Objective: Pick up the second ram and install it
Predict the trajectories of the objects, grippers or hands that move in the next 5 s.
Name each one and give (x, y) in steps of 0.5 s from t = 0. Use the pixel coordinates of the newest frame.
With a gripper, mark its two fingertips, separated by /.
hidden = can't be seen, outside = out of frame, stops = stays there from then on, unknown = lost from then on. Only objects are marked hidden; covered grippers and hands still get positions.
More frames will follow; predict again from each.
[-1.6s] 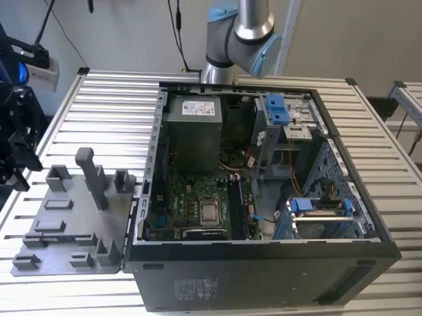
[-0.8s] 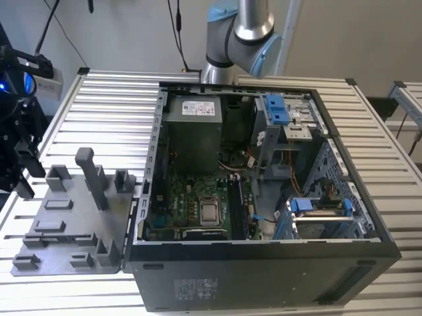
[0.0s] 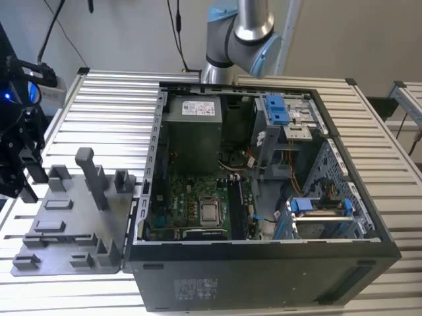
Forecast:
black two-finger gripper: (32, 201)/(44, 181) (34, 203)/(45, 183) (36, 205)/(47, 186) (38, 208)/(48, 188) (40, 210)/(50, 191) (42, 214)/(51, 194) (44, 217)/(53, 197) (45, 220)/(54, 200) (47, 223)/(55, 204) (49, 227)/(57, 207) (50, 230)/(58, 211)

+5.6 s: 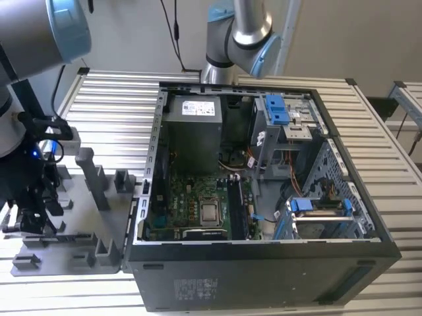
black two-finger gripper: (51, 234)/(59, 214) (53, 237)/(60, 218) (54, 240)/(61, 221) (54, 242)/(62, 223) (55, 244)/(62, 226) (56, 246)/(63, 228) (56, 247)/(63, 230) (56, 245)/(62, 232) (56, 243)/(61, 233) (57, 241)/(60, 234) (56, 239)/(59, 235)

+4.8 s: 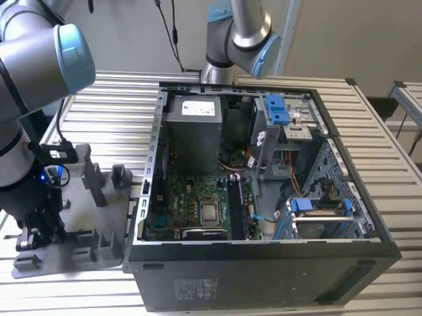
RAM stick: (59, 237) (58, 236) (57, 235) (57, 234) (56, 232) (55, 230) (54, 229) (53, 226) (51, 224) (49, 221) (47, 219)
black two-finger gripper: (57, 240)/(59, 235) (56, 238)/(59, 234) (55, 237)/(58, 233) (55, 235)/(57, 231) (54, 233)/(57, 229) (53, 231)/(56, 227) (52, 230)/(55, 226) (51, 228)/(53, 224) (49, 226)/(52, 222) (47, 223)/(50, 219) (45, 221)/(48, 217)

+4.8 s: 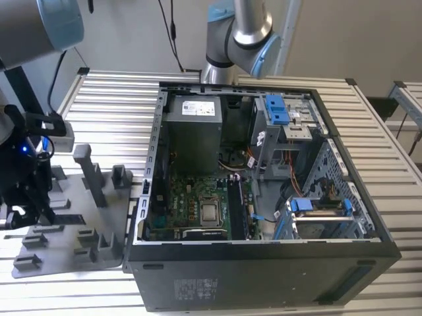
RAM stick: (48, 220) (46, 217) (44, 213) (41, 209) (39, 205) (37, 201) (34, 197) (31, 192) (29, 188) (27, 184) (26, 180)
black two-finger gripper: (46, 222)/(49, 218) (44, 219)/(47, 215) (41, 215)/(44, 211) (39, 211)/(42, 207) (36, 208)/(39, 204) (33, 204)/(37, 200) (30, 200)/(34, 196) (27, 195)/(31, 191) (24, 191)/(28, 187) (21, 188)/(26, 184) (19, 184)/(24, 180)

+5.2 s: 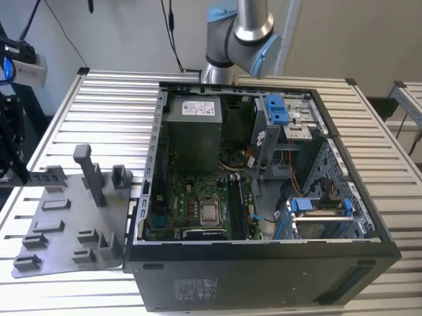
RAM stick: (25, 179) (22, 172) (15, 165) (9, 156) (4, 146) (1, 137) (0, 133) (0, 130) (7, 130) (14, 130) (22, 130)
black two-finger gripper: (18, 183)/(23, 179) (14, 176)/(19, 172) (9, 168)/(13, 164) (3, 158)/(7, 155) (0, 148)/(2, 145) outside outside outside outside outside (14, 133)/(19, 130)

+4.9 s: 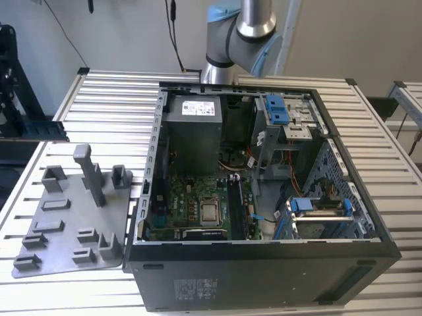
RAM stick: (19, 130) (34, 130) (48, 130) (63, 130) (77, 130) (93, 130) (109, 131) (124, 131) (140, 131) (156, 131) (165, 131)
black two-finger gripper: (11, 133)/(16, 130) (27, 133)/(31, 130) (42, 133)/(46, 130) (58, 133)/(62, 130) (73, 133)/(77, 130) (89, 133)/(92, 130) (105, 133)/(108, 129) (121, 133)/(124, 129) (137, 133)/(139, 129) (153, 133)/(155, 129) (162, 133)/(164, 129)

